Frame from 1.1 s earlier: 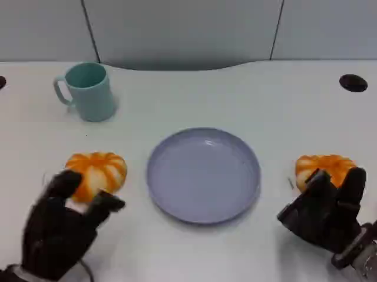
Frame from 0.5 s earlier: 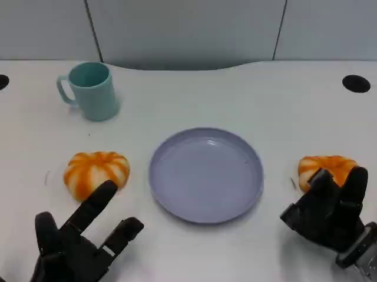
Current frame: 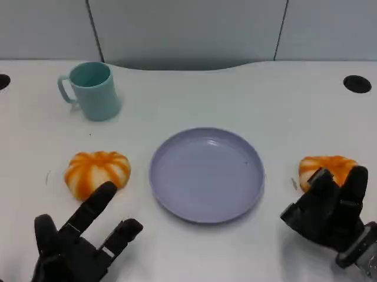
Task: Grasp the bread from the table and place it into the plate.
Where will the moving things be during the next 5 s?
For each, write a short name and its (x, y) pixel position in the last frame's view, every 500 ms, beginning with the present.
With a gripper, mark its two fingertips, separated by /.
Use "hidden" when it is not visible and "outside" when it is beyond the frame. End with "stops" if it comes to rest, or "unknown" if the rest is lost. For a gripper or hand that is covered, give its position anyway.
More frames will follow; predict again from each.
left gripper: (43, 217)/(111, 184) (42, 220)/(112, 184) (40, 221)/(114, 182) (39, 221)/(116, 180) (40, 221)/(117, 177) (46, 222)/(120, 174) (72, 210)/(122, 145) (104, 194)/(124, 110) (115, 188)/(118, 103) (110, 187)/(107, 120) (101, 185)/(99, 149)
right gripper: (361, 168)/(325, 171) (364, 168)/(329, 170) (361, 173)/(326, 174) (359, 177)/(323, 178) (362, 177)/(325, 176) (367, 177)/(328, 175) (366, 177)/(326, 173) (365, 176)/(324, 171) (364, 177)/(322, 171) stops

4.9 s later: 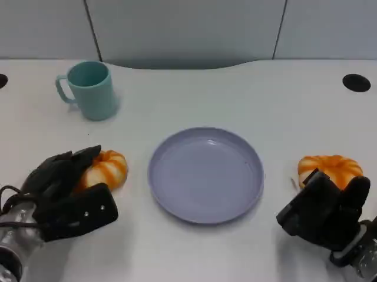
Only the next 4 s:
orange-striped round bread: (96, 174) (94, 171) (146, 162) (198, 154) (207, 161) (188, 179) stops
left gripper: (101, 186)/(100, 148) (99, 183)/(98, 155) (147, 181)/(152, 148) (195, 179)/(206, 141) (193, 176)/(207, 125) (157, 174)/(172, 104) (99, 190)/(140, 128) (66, 217)/(124, 168) (58, 230)/(125, 186)
right gripper: (362, 179)/(320, 173) (359, 176)/(319, 171) (354, 173)/(314, 166) (349, 169)/(309, 162) (343, 168)/(304, 161) (335, 169)/(297, 164) (337, 170)/(299, 166) (346, 174)/(308, 172) (353, 176)/(319, 178)

